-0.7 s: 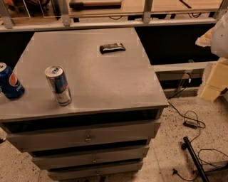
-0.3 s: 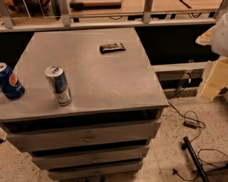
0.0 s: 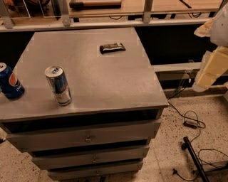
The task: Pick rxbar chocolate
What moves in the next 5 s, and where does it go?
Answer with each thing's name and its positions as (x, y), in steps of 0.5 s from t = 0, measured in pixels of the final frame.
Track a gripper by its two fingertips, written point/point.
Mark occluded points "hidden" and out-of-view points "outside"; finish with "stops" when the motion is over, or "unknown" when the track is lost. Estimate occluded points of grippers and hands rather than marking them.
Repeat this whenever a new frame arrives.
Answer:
robot gripper with yellow fingers: (196, 89)/(195, 33) (162, 67)/(163, 20) (143, 57)/(146, 16) (132, 53)/(138, 16) (124, 48)/(135, 16) (116, 45)/(129, 19) (110, 48)/(121, 28) (105, 51)/(116, 33) (103, 52)/(112, 38) (101, 52)/(110, 41) (101, 52)/(109, 42)

